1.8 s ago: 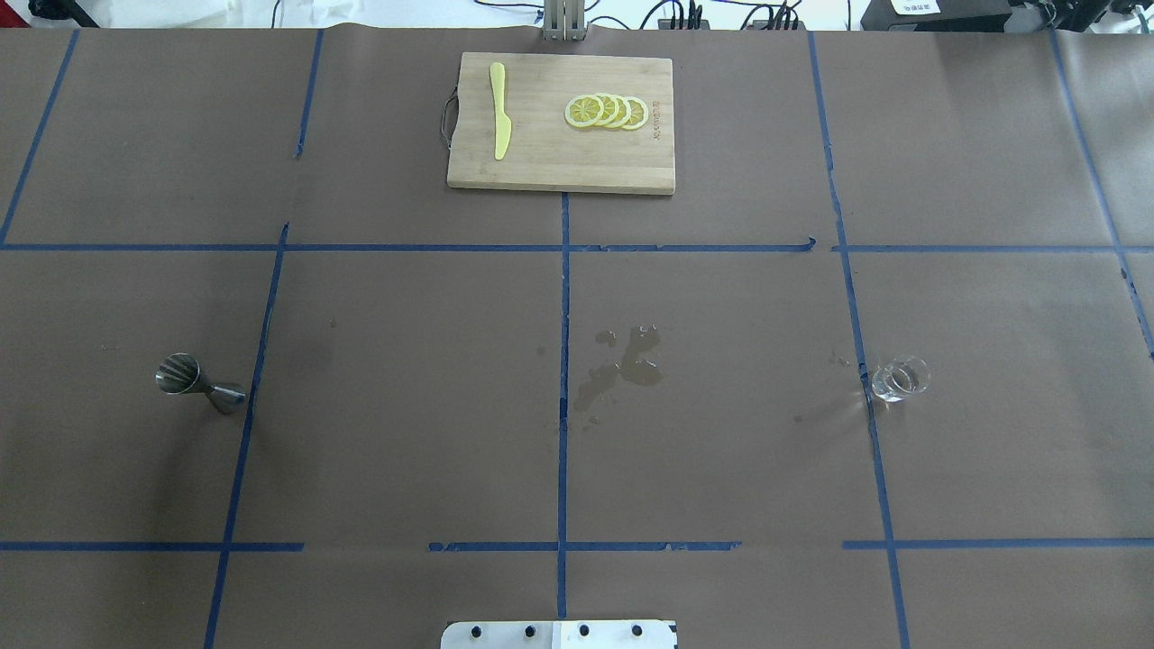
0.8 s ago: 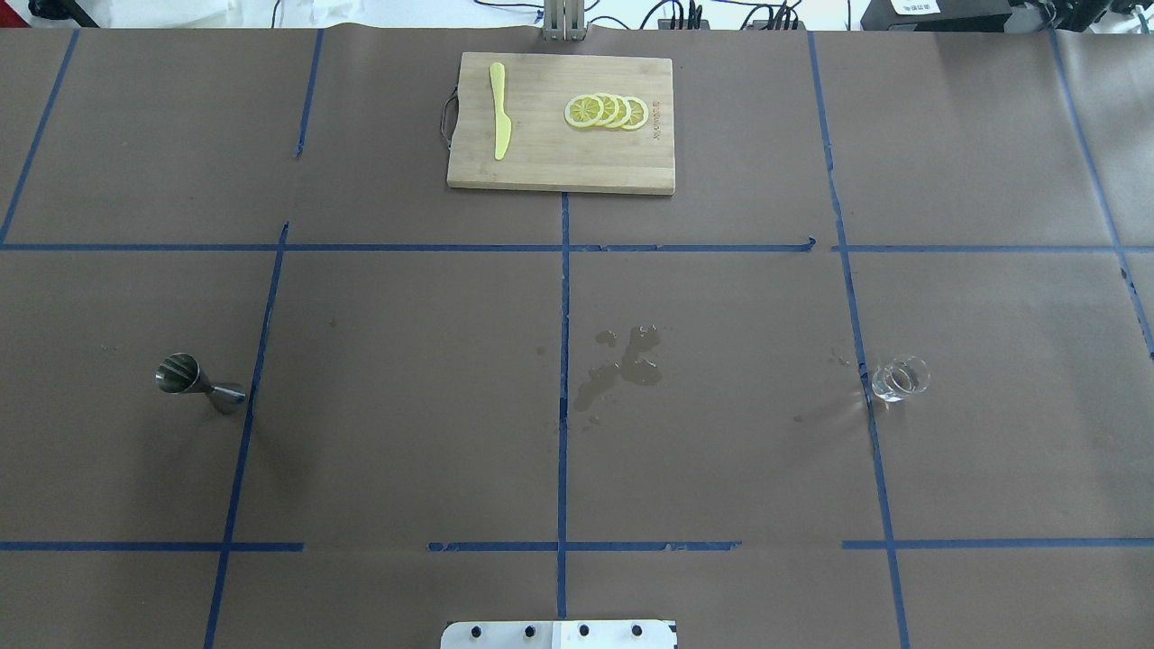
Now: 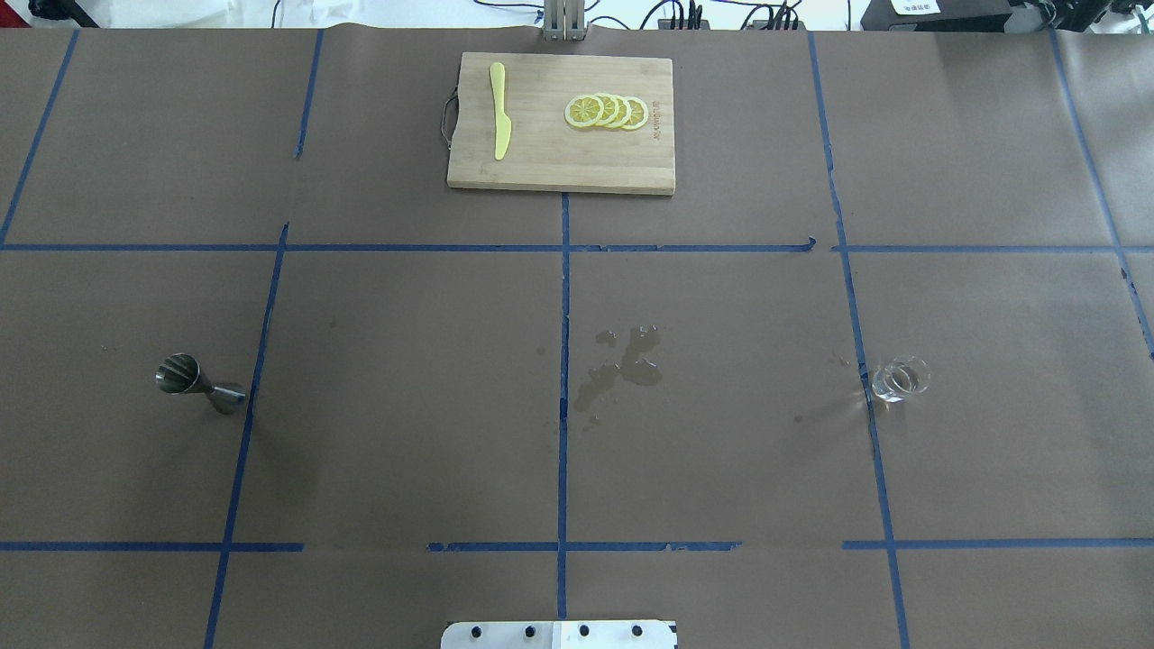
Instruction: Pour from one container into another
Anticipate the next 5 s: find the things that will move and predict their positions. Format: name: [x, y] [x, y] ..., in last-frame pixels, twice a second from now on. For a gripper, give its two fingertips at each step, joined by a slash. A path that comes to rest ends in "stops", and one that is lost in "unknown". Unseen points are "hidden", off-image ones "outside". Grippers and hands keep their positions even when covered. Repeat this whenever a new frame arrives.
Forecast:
robot's left gripper: outside [23, 186]/[78, 178] [84, 187]/[149, 187] [113, 222]/[184, 228] [112, 291]/[199, 286] [172, 417]/[259, 392] [162, 495]/[248, 461] [143, 569]/[225, 534] [150, 576]/[220, 545] [144, 570]/[222, 536] [140, 556]/[214, 525]
robot's right gripper: outside outside outside outside outside [1137, 295]/outside [1121, 280]/outside [1112, 271]/outside [1105, 317]/outside [1063, 394]/[1142, 404] [1001, 438]/[1080, 446]

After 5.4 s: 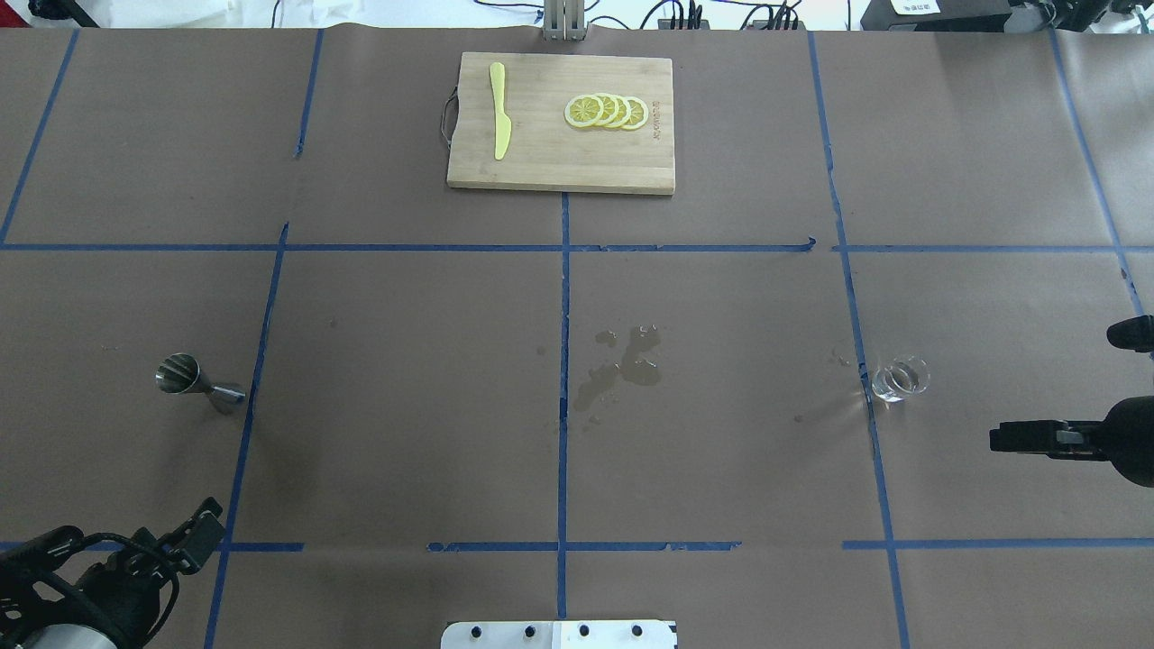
robot's left gripper: [153, 531]/[215, 504] [146, 491]/[212, 462] [149, 469]/[219, 445] [156, 455]/[226, 431] [141, 452]/[215, 433] [136, 450]/[211, 433] [157, 433]/[231, 417] [152, 411]/[226, 394] [168, 406]/[241, 389] [160, 393]/[233, 375] [167, 387]/[238, 369]
robot's right gripper: [995, 442]/[1074, 449] [990, 442]/[1068, 451] [982, 440]/[1060, 449] [979, 439]/[1056, 449] stops

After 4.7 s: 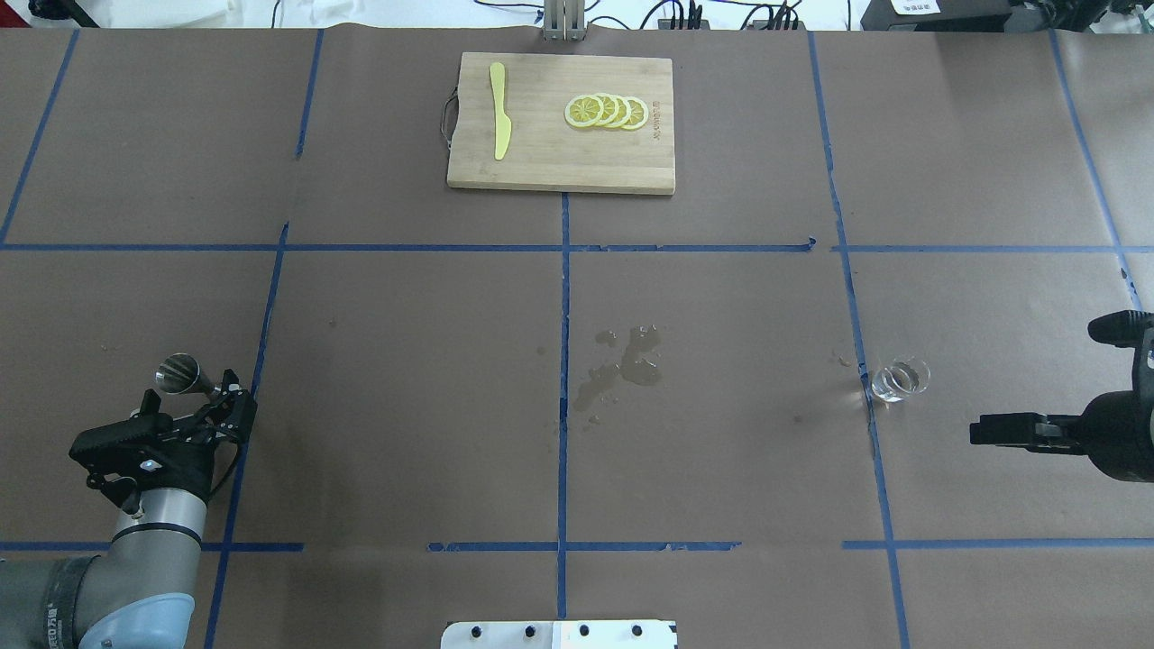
steel jigger: [198, 382] [198, 382] [198, 382] [198, 382] [201, 377] [207, 362] [214, 348] [250, 324] [290, 300] [339, 287] [401, 292]
robot's left gripper: [160, 390]/[232, 373] [173, 383]/[242, 366] [177, 370]/[232, 356] [186, 366]/[226, 356] [190, 369]/[228, 359] [207, 363]/[222, 359] [227, 342]/[242, 338] [273, 300]/[290, 297] [297, 282]/[314, 280] [348, 280]/[365, 279] [394, 274]/[410, 273]
robot's right gripper: [975, 435]/[1051, 445] [974, 435]/[1051, 445] [974, 435]/[1050, 445] [974, 435]/[1050, 445] [975, 436]/[1051, 446] [976, 436]/[1052, 446] [981, 423]/[1058, 434] [954, 415]/[1032, 421] [944, 396]/[1023, 400] [936, 398]/[1015, 402] [934, 399]/[1012, 403]

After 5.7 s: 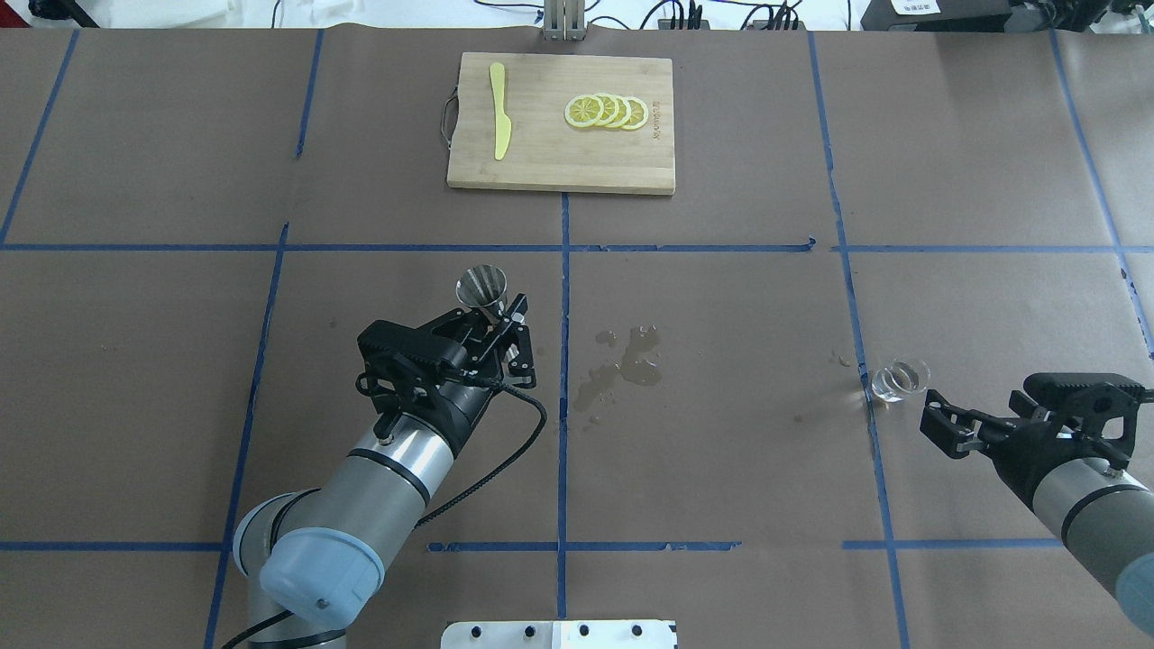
robot's left gripper: [506, 294]/[522, 299] [519, 285]/[535, 290] [518, 279]/[534, 284] stops
robot's right gripper: [932, 396]/[1011, 398] [925, 399]/[1004, 397] [897, 405]/[973, 401] [888, 401]/[963, 396] [881, 404]/[955, 398] [868, 403]/[941, 398] [872, 392]/[945, 388] [876, 386]/[950, 383] [878, 385]/[951, 383] [865, 382]/[937, 382] [860, 375]/[931, 376]

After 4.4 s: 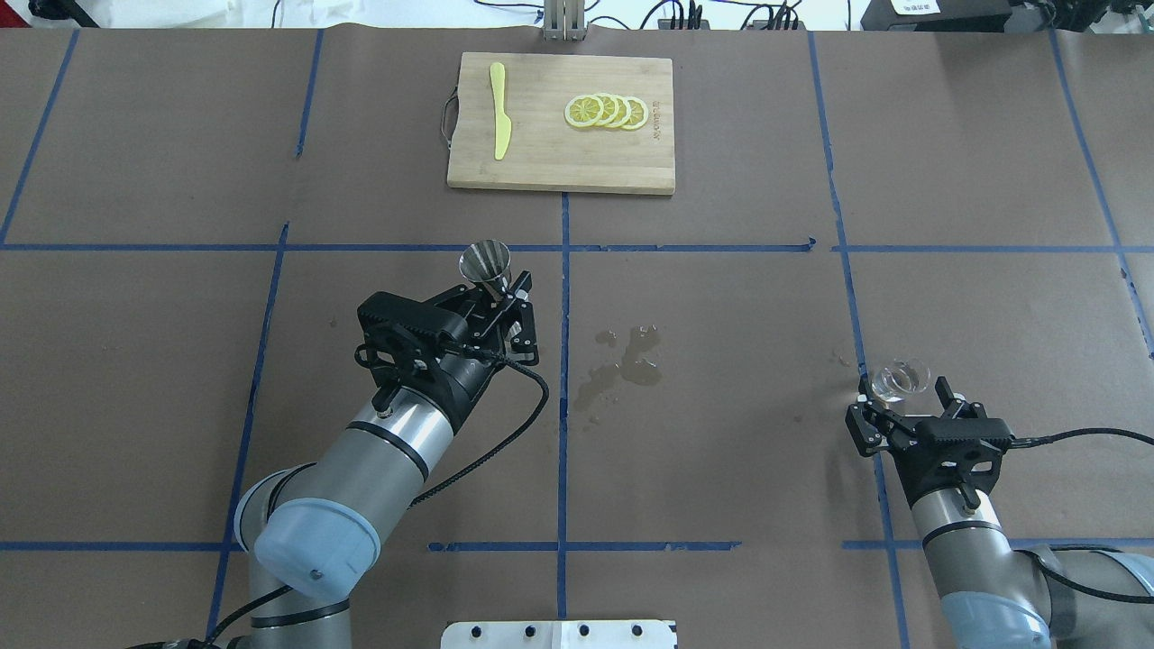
steel jigger: [490, 278] [490, 278] [490, 278] [490, 278] [490, 278] [490, 278] [490, 278] [493, 283] [496, 290] [501, 298] [516, 305]
small clear glass cup: [898, 380] [898, 380] [898, 380] [898, 380] [898, 380] [899, 378] [892, 370] [871, 359] [845, 347] [821, 334] [813, 310]
robot's left gripper: [512, 272]/[529, 276] [512, 272]/[529, 276] [512, 272]/[529, 276] [512, 272]/[528, 277] [512, 272]/[529, 277] [512, 272]/[528, 276] [512, 271]/[529, 276] [513, 271]/[529, 275] [513, 278]/[530, 283] [519, 295]/[535, 300] [532, 302]/[547, 307]
robot's right gripper: [866, 383]/[938, 382] [862, 376]/[933, 376] [860, 372]/[930, 374] [864, 373]/[932, 375] [872, 369]/[920, 370] [877, 365]/[915, 367] [868, 357]/[906, 359] [849, 353]/[888, 352] [826, 350]/[866, 344] [794, 325]/[836, 315] [782, 300]/[825, 288]

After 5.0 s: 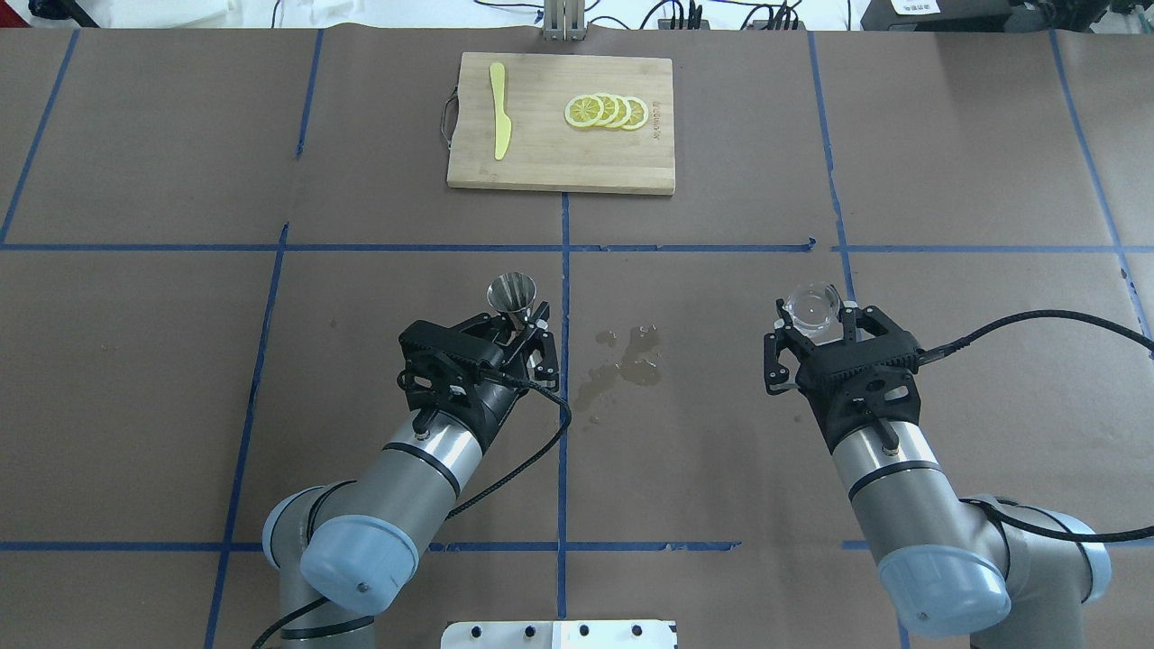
steel jigger: [516, 305] [529, 312] [553, 323] [571, 328] [586, 324] [599, 319] [615, 305] [625, 290] [638, 288] stops
small clear glass cup: [813, 310] [791, 283] [755, 261] [745, 259] [729, 257] [718, 256] [716, 258] [714, 258] [712, 260] [709, 261] [698, 254]
robot's left gripper: [532, 302]/[547, 307] [542, 306]/[557, 312] [560, 321]/[575, 328] [586, 330]/[601, 337] [599, 329]/[613, 336] [604, 323]/[618, 330] [619, 308]/[633, 316] [629, 297]/[644, 304] [640, 295]/[655, 303] stops
robot's right gripper: [782, 300]/[825, 289] [760, 274]/[804, 261] [733, 255]/[776, 238] [731, 254]/[774, 235] [710, 256]/[750, 234] [697, 257]/[737, 231] [696, 258]/[735, 230] [696, 260]/[734, 231] [696, 260]/[733, 231] [695, 261]/[731, 231] [683, 256]/[718, 224]

